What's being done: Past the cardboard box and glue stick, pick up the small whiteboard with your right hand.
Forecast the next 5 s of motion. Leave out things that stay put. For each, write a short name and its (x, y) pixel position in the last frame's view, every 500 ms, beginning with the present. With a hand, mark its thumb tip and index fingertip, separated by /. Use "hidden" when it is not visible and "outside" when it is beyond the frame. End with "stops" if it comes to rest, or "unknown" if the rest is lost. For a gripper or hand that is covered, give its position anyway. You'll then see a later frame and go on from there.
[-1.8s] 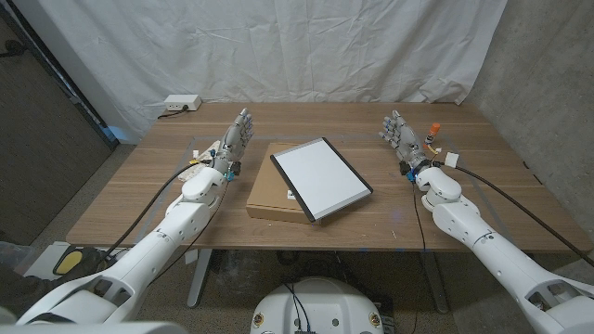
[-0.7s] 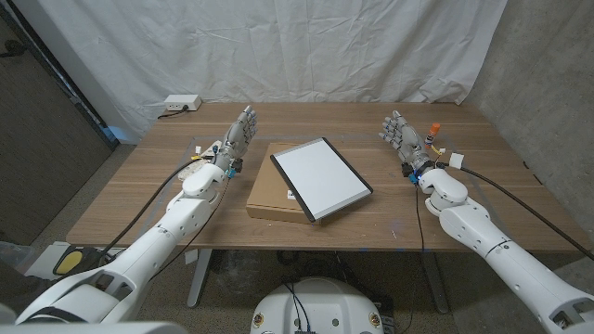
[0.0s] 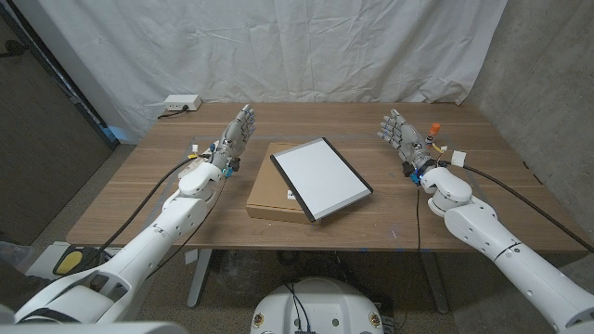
right robot hand: (393, 109)/(384, 117) (395, 111)/(386, 120) (397, 114)/(388, 124) (399, 117)/(389, 128) (401, 121)/(392, 133) (403, 125)/(394, 137) (402, 129)/(394, 141) (400, 134)/(392, 147) (397, 138)/(390, 152) (395, 142)/(389, 156) (393, 147)/(387, 161)

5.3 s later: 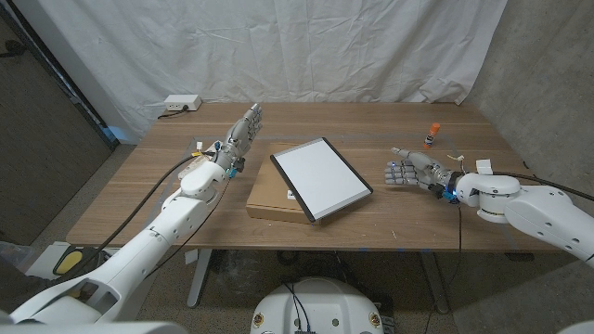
right robot hand: (393, 149)/(387, 163) (389, 154)/(384, 170) (385, 155)/(381, 173) (379, 158)/(377, 175) (376, 158)/(374, 176) (372, 159)/(369, 178) (368, 161)/(365, 180) (364, 163)/(362, 182) (360, 166)/(359, 183) (356, 169)/(356, 184) (352, 171)/(354, 185)

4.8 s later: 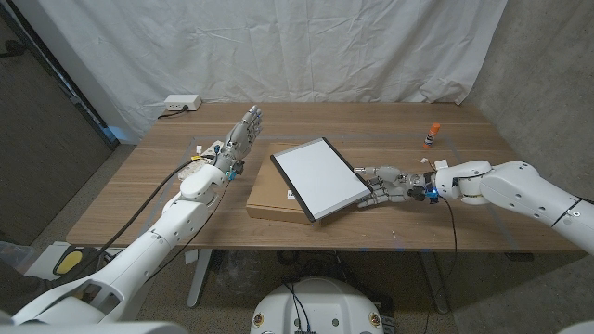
right robot hand: (354, 170)/(355, 185) (351, 173)/(353, 186) (349, 177)/(351, 186) (347, 180)/(351, 187) (347, 182)/(350, 188) (347, 185)/(350, 188) (347, 184)/(350, 188) (346, 184)/(350, 188) (346, 183)/(350, 187) stops

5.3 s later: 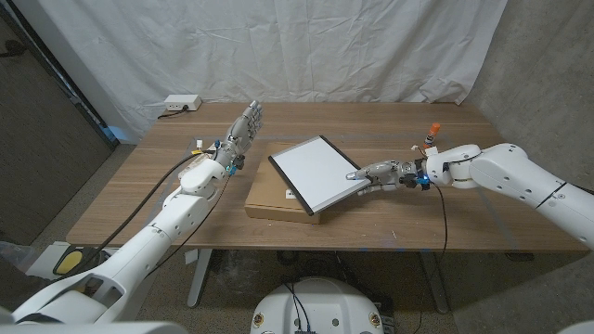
small whiteboard: (317, 172) (318, 170) (318, 168) (319, 167) (320, 165) (321, 163) (323, 159) (325, 155) (330, 150) (334, 144) (338, 138)
left robot hand: (255, 101)/(260, 106) (256, 99)/(261, 105) (257, 99)/(261, 105) (258, 98)/(262, 104) (259, 97)/(263, 104) (260, 94)/(264, 102) (262, 93)/(266, 100) (264, 91)/(268, 98) (264, 90)/(268, 97) (262, 89)/(266, 96) (259, 88)/(262, 96)
right robot hand: (346, 176)/(350, 181) (346, 173)/(350, 178) (346, 171)/(350, 176) (346, 168)/(350, 173) (348, 164)/(351, 170) (351, 160)/(354, 166) (355, 154)/(358, 160) (359, 148)/(361, 154) (364, 142)/(367, 149) (369, 137)/(372, 144) (373, 132)/(376, 139)

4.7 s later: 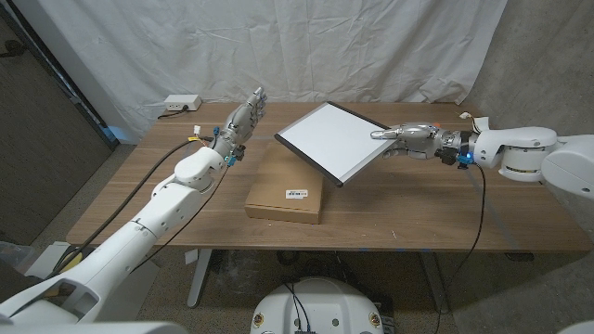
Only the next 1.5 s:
small whiteboard: (336, 141) (340, 135) (342, 130) (344, 126)
right robot hand: (371, 135)/(374, 142) (374, 130)/(377, 136) (377, 124)/(380, 132) (379, 121)/(381, 128)

